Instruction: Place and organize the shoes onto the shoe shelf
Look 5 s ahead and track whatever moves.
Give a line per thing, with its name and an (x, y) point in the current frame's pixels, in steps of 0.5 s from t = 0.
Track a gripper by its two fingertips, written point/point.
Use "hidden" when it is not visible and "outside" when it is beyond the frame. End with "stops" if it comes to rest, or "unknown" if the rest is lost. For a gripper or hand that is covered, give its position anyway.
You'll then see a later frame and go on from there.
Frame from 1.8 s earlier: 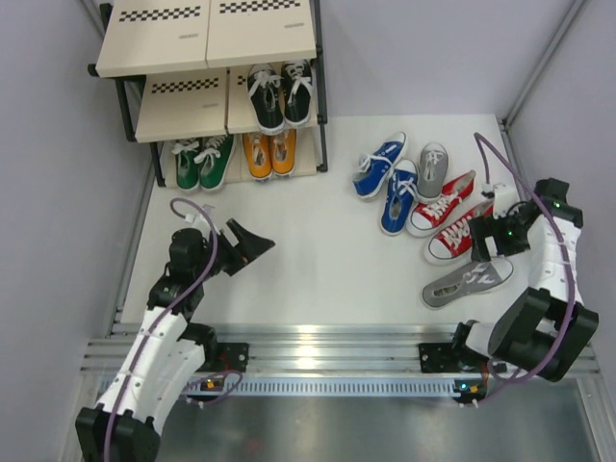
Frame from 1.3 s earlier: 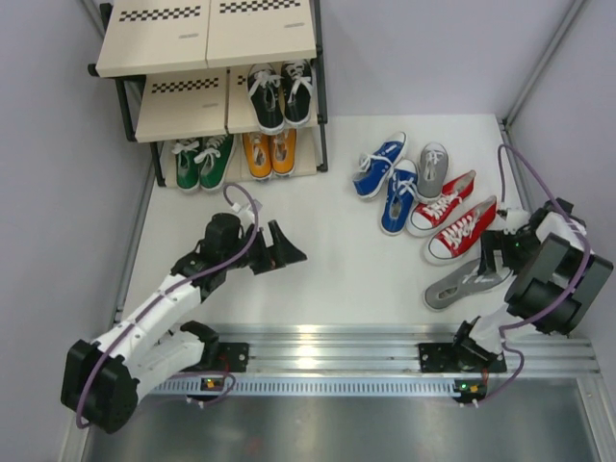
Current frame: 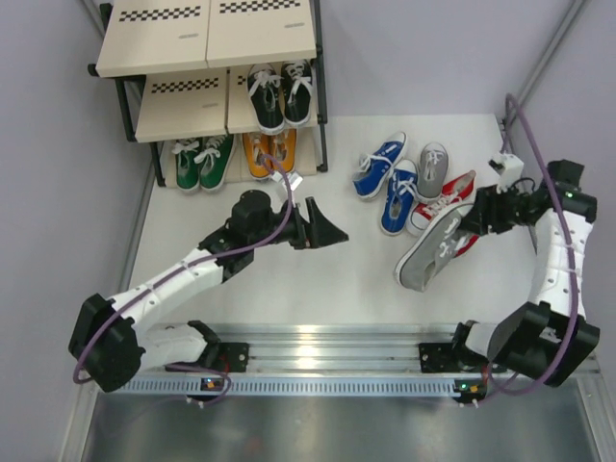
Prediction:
grey sneaker: (436, 246) (412, 233) (387, 219) (326, 200) (269, 177) (218, 145) (190, 118) (179, 102) (175, 96) (174, 105) (174, 105)
robot's left gripper: (331, 238)/(347, 236) (357, 246)/(380, 248) (360, 242)/(369, 243) (313, 252)/(319, 249) (260, 213)/(265, 209) (227, 179)/(230, 171) (196, 150)/(197, 142) (185, 120)/(185, 111) (182, 121)/(184, 112) (163, 132)/(172, 106) (161, 122)/(161, 122)
robot's right gripper: (461, 225)/(475, 220) (409, 202)/(421, 197) (405, 199)/(418, 194) (395, 200)/(414, 185) (393, 210)/(412, 195) (396, 210)/(415, 193) (397, 214)/(416, 197) stops

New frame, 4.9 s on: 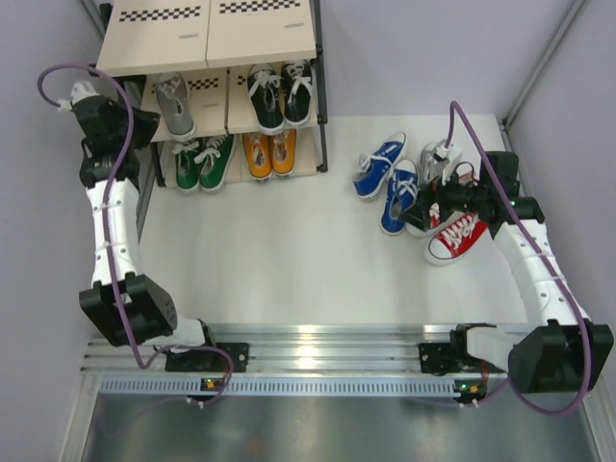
grey sneaker: (432, 172) (432, 172) (432, 172) (432, 172) (432, 172) (432, 172) (431, 172) (424, 169) (411, 165) (372, 199) (349, 218)
robot's left gripper: (156, 117)/(157, 115) (208, 138)/(208, 138) (199, 137)/(199, 137) (175, 139)/(175, 139) (169, 148)/(180, 135) (200, 210)/(217, 192) (264, 240)/(285, 227) (307, 234)/(327, 222) (329, 203)/(345, 189) (327, 196)/(342, 183) (312, 205)/(317, 201)
robot's right gripper: (400, 215)/(419, 197) (400, 216)/(420, 198) (401, 217)/(420, 198) (401, 217)/(421, 198) (405, 213)/(427, 195) (427, 177)/(457, 173) (428, 175)/(447, 177) (442, 174)/(442, 174) (433, 162)/(433, 162) (379, 208)/(379, 207) (371, 225)/(376, 204)

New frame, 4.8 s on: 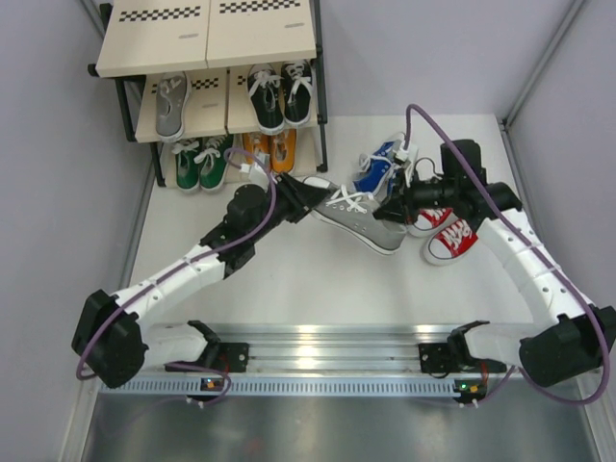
grey sneaker: (355, 215) (337, 225) (318, 236) (304, 244) (304, 244) (303, 233) (285, 201) (245, 162) (226, 129) (219, 107) (223, 104)
robot's left gripper: (324, 195)/(328, 190) (279, 213)/(283, 209) (283, 218)/(287, 214) (284, 218)/(287, 214) (284, 219)/(287, 215) (268, 216)/(279, 208) (199, 212)/(225, 201) (172, 250)/(196, 233) (178, 256)/(200, 238) (183, 258)/(204, 240) (186, 259)/(207, 241)
robot's right gripper: (372, 214)/(373, 213) (378, 253)/(365, 213) (363, 286)/(342, 259) (349, 284)/(335, 267) (342, 278)/(338, 274) (337, 264)/(336, 263) (317, 243)/(316, 243) (266, 198)/(266, 197) (234, 171)/(234, 170) (229, 145)/(229, 144) (231, 143)/(231, 142)

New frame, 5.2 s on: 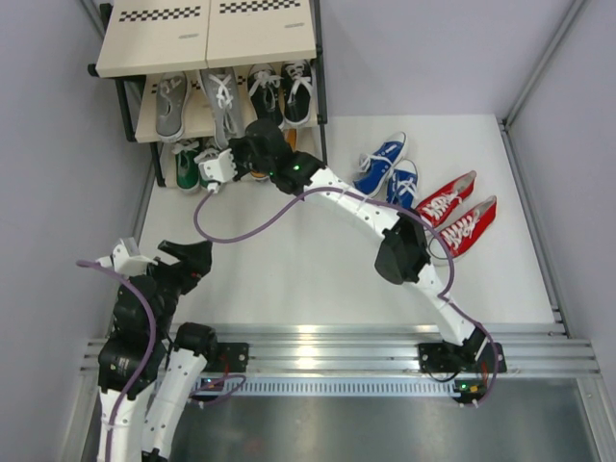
robot's left gripper: (188, 259)/(208, 241) (189, 260)/(208, 242) (190, 260)/(209, 242) (190, 252)/(211, 235) (206, 212)/(229, 202) (227, 134)/(235, 133) (213, 121)/(233, 119) (209, 127)/(229, 125) (201, 126)/(224, 124) (203, 126)/(225, 125) (211, 126)/(212, 126)
robot's right gripper: (230, 144)/(229, 143) (226, 139)/(225, 135) (226, 134)/(222, 114) (236, 132)/(231, 95) (284, 162)/(278, 117) (363, 237)/(364, 200) (374, 236)/(380, 199) stops

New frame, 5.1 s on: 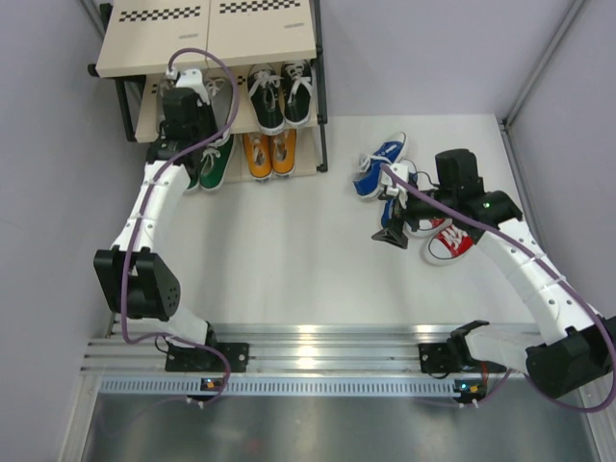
grey sneaker: (218, 108) (209, 108) (204, 108) stops
blue sneaker: (399, 197) (399, 197) (399, 197) (399, 197) (399, 197) (399, 197) (399, 197) (400, 197) (403, 191) (389, 199) (351, 239)
robot's left gripper: (210, 125)/(211, 125) (199, 126)/(200, 126) (192, 126)/(193, 126) (170, 118)/(189, 115) (162, 109)/(189, 103) (187, 171)/(216, 163) (229, 243)/(247, 228) (243, 251)/(256, 235) (254, 249)/(264, 230) (295, 243)/(307, 229) (312, 231)/(326, 221)
robot's right gripper: (373, 235)/(379, 198) (373, 235)/(379, 198) (373, 235)/(379, 198) (374, 234)/(380, 197) (374, 235)/(380, 198) (382, 205)/(405, 188) (393, 203)/(416, 201) (398, 204)/(408, 203) (418, 192)/(419, 192) (407, 198)/(407, 198) (356, 234)/(356, 233)

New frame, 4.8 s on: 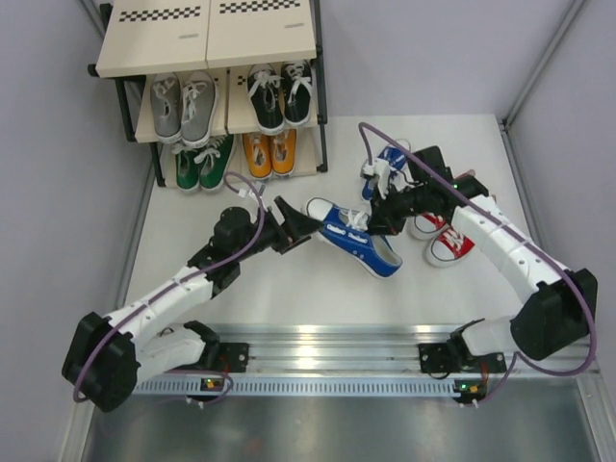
blue sneaker: (354, 237) (346, 244) (315, 246) (315, 255) (316, 254) (317, 242) (328, 202) (316, 128) (304, 65) (300, 35) (298, 37)
robot's left gripper: (310, 235)/(323, 223) (316, 225)/(320, 222) (287, 230)/(291, 226) (290, 235)/(294, 231) (295, 232)/(298, 228) (297, 227)/(299, 224) (280, 204)/(290, 199) (222, 201)/(243, 196) (218, 221)/(238, 215) (219, 226)/(239, 219) (226, 217)/(245, 212)
robot's right gripper: (364, 231)/(365, 230) (352, 237)/(352, 237) (369, 264)/(356, 233) (368, 290)/(350, 269) (362, 289)/(352, 277) (359, 281)/(352, 273) (355, 262)/(354, 261) (336, 192)/(335, 190) (309, 124)/(309, 123) (292, 87)/(292, 85) (297, 112)/(297, 111)

